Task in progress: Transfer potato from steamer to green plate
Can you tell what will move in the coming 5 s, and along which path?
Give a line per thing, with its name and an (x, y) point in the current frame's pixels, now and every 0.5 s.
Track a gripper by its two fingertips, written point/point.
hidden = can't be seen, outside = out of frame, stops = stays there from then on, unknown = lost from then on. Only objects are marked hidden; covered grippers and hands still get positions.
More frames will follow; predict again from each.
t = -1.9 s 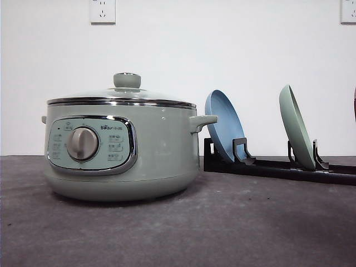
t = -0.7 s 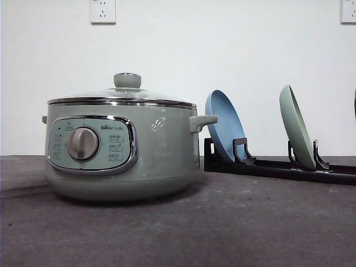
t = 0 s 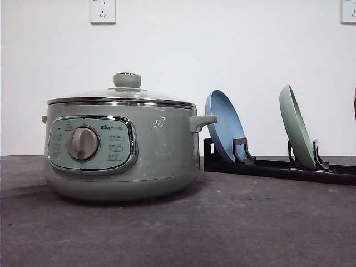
green plate: (297, 127) (297, 127) (297, 127) (297, 127) (297, 127) (297, 127) (296, 120) (307, 52) (312, 23) (297, 14) (289, 53)
right gripper: outside outside outside (255, 39)/(294, 63) (261, 67)/(300, 85) (273, 84)/(294, 90) (280, 83)/(288, 81) outside outside outside (255, 37)/(257, 25)

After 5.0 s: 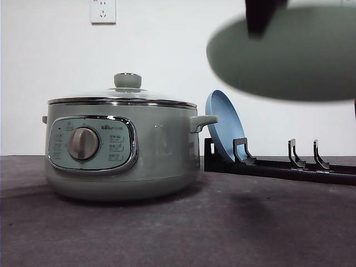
green plate: (289, 53) (304, 156) (306, 215) (300, 221) stops
left gripper: outside outside outside outside outside outside (57, 29)/(103, 4) (92, 62)/(136, 48) (109, 81)/(148, 72) (113, 85)/(147, 78) (114, 85)/(145, 79)
right gripper: (255, 37)/(257, 25) (277, 159)/(278, 147) (277, 225)/(279, 209) (249, 126)/(253, 110) (231, 11)/(236, 0) outside outside outside outside outside outside

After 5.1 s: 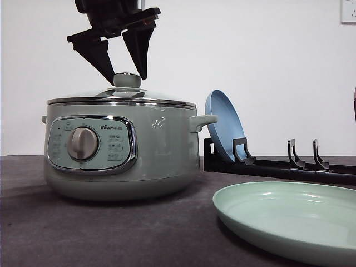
glass steamer lid: (122, 95) (122, 95) (122, 93) (123, 57) (84, 58) (18, 49) (13, 51) (11, 56) (11, 63) stops
left gripper: (115, 86)/(145, 80) (116, 87)/(141, 86) (116, 86)/(141, 84) (114, 43)/(139, 40) (76, 43)/(102, 44) (6, 31)/(30, 34) (2, 33)/(12, 35) (0, 38)/(5, 39) (0, 45)/(5, 46) stops
right gripper: outside outside outside outside outside outside (250, 0)/(279, 16) (208, 33)/(237, 46) (137, 89)/(166, 96) (111, 126)/(137, 130) (116, 142)/(137, 146)

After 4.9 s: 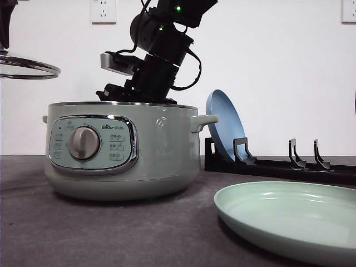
glass steamer lid: (11, 65) (11, 63) (9, 38) (8, 21) (9, 18) (10, 18) (12, 17) (13, 17) stops
orange-brown potato: hidden hidden (161, 1) hidden hidden (318, 105) (315, 174) (316, 194) (316, 206) stops
right gripper: (114, 146)/(136, 149) (122, 129)/(142, 131) (143, 42)/(162, 46) outside outside (295, 123)/(305, 108) (287, 190)/(300, 176) (286, 209)/(300, 195) (285, 220)/(300, 207) outside outside

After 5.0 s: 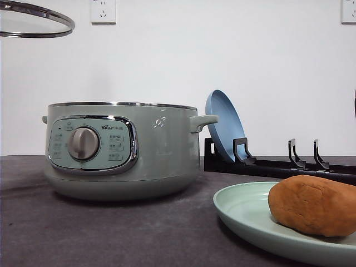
glass steamer lid: (16, 18) (51, 33) (87, 49) (113, 62) (116, 71) (118, 80) (121, 86) (124, 93) stops
left gripper: outside outside outside (104, 44)/(133, 44) (107, 55)/(136, 55) (111, 65)/(138, 66) (114, 73)/(141, 73) (117, 84)/(143, 83) stops

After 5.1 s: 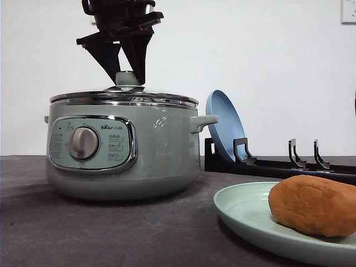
left gripper: (117, 86)/(143, 84) (117, 86)/(143, 84) (118, 86)/(143, 85) (116, 83)/(146, 79) (113, 76)/(151, 69) outside outside outside outside outside outside

